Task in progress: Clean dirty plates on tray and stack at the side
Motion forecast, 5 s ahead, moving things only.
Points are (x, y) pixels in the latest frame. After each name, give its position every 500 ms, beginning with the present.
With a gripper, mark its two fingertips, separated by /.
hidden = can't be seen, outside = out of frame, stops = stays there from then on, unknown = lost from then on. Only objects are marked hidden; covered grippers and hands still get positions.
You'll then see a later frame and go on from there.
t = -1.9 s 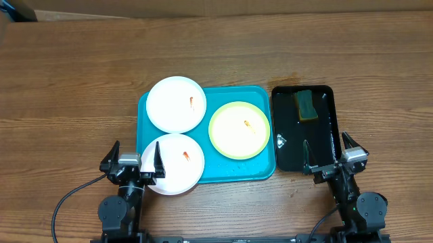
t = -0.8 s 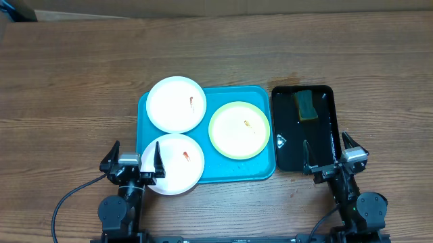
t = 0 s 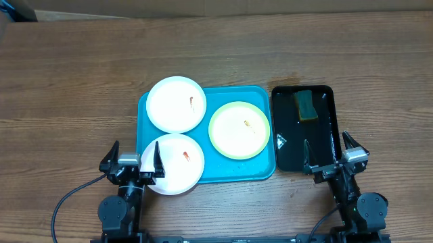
green and yellow sponge: (306, 105) (306, 105) (306, 105) (306, 105) (306, 105) (306, 105) (306, 106) (306, 107) (310, 119) stops
robot's left gripper: (119, 142)/(155, 142) (126, 142)/(162, 144) (137, 106)/(171, 106) (181, 115)/(203, 115) (199, 128)/(221, 128) (200, 135)/(221, 134) (206, 132)/(222, 131) stops
robot's right gripper: (306, 141)/(343, 133) (316, 137)/(352, 132) (315, 107)/(354, 111) (301, 105)/(333, 110) (302, 97)/(334, 102) (298, 107)/(326, 110) (297, 114)/(324, 117) (306, 116)/(312, 117) (296, 127)/(322, 130) (295, 106)/(319, 109) (303, 111)/(311, 112)

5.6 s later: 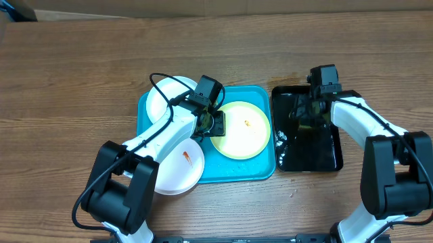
green and yellow sponge: (307, 115) (308, 118) (308, 117) (307, 117) (311, 119) (315, 125) (314, 132) (314, 133) (314, 130) (291, 124) (267, 121)
robot's left gripper: (205, 129)/(221, 128) (205, 129)/(222, 128) (205, 129)/(222, 128) (205, 129)/(222, 128) (206, 130)/(216, 130) (211, 132)/(211, 132) stops
robot's right gripper: (296, 109)/(317, 111) (303, 120)/(314, 121) (298, 109)/(315, 111) (297, 110)/(317, 112) (310, 118)/(311, 118) (313, 118)/(314, 118) (313, 130)/(313, 130) (312, 130)/(312, 130) (312, 124)/(312, 124) (292, 120)/(292, 120) (249, 120)/(249, 120)

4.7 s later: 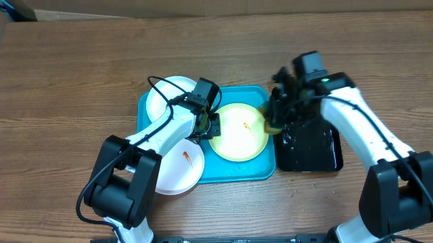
yellow plate: (239, 132) (239, 132) (239, 132) (239, 132) (237, 132) (235, 132) (235, 132) (233, 129) (230, 121) (228, 112) (234, 99)
green and yellow sponge: (272, 119) (263, 123) (255, 126) (254, 126) (252, 125) (253, 121) (264, 112) (279, 111) (298, 121) (313, 130) (314, 130)
robot's left gripper: (208, 133)/(208, 133) (208, 133)/(208, 133) (208, 133)/(208, 133) (208, 133)/(208, 133) (208, 133)/(208, 133) (206, 132)/(206, 132) (206, 132)/(206, 132) (206, 132)/(206, 132) (200, 126)/(200, 126) (200, 104)/(200, 104) (206, 88)/(206, 88)
robot's right gripper: (266, 117)/(266, 117) (254, 124)/(255, 123) (250, 119)/(256, 117) (249, 124)/(261, 120) (254, 126)/(254, 126) (240, 130)/(240, 130) (238, 117)/(238, 117) (299, 113)/(299, 113) (312, 130)/(312, 130) (307, 128)/(322, 131) (300, 126)/(328, 133)

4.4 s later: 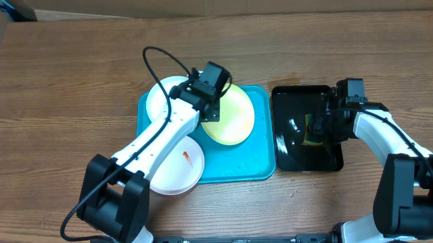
yellow plate: (227, 115) (232, 101) (238, 88) (221, 83) (169, 93) (117, 102) (86, 107) stops
white plate: (176, 105) (176, 105) (176, 105) (176, 105) (176, 105) (176, 105) (176, 105) (176, 105) (176, 105) (177, 104) (193, 106)
robot's left gripper: (199, 109)/(199, 109) (201, 91)/(201, 91) (218, 82)/(218, 83) (213, 87)/(213, 87) (125, 81)/(125, 81) (60, 120)/(60, 120) (59, 136)/(73, 119) (109, 106)/(123, 97) (141, 106)/(157, 102) (138, 107)/(154, 104) (163, 108)/(175, 106)
robot's right gripper: (309, 128)/(320, 131) (302, 127)/(327, 133) stops

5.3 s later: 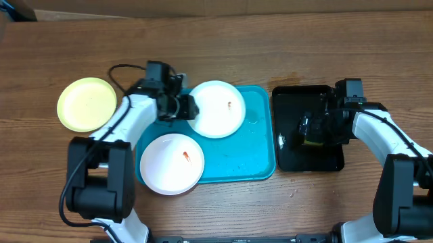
white plate: (216, 109) (229, 117) (228, 117) (227, 117) (226, 118) (225, 119) (224, 120) (223, 120) (223, 119) stops
robot's left gripper: (185, 113)/(198, 111) (193, 112)/(205, 111) (196, 119)/(202, 119) (194, 120)/(199, 120) (194, 121)/(199, 121) (192, 120)/(197, 120) (191, 120)/(197, 120) (194, 118)/(195, 118) (190, 120)/(191, 120) stops
robot's right gripper: (299, 127)/(327, 134) (299, 127)/(327, 134) (299, 133)/(326, 139) (303, 139)/(319, 143) (304, 126)/(325, 131) (307, 126)/(313, 127) (311, 132)/(312, 132) (315, 130)/(315, 130) (311, 127)/(311, 127) (308, 129)/(309, 129) (311, 133)/(312, 133)

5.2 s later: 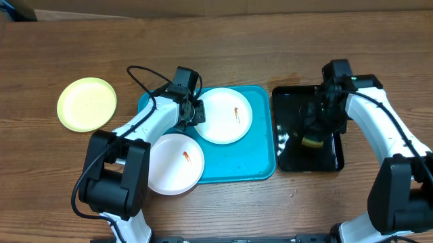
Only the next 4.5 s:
green and yellow sponge: (313, 135) (308, 134) (310, 134) (313, 134) (286, 120) (252, 114) (247, 116) (246, 118) (244, 119) (229, 115)
robot's right gripper: (312, 129)/(313, 129) (308, 127)/(308, 127) (307, 128)/(307, 128) (312, 128)/(312, 128) (287, 116)/(287, 116) (241, 102)/(241, 102) (240, 109)/(251, 105) (244, 114)/(250, 112) (244, 117)/(244, 117) (228, 116)/(228, 116)

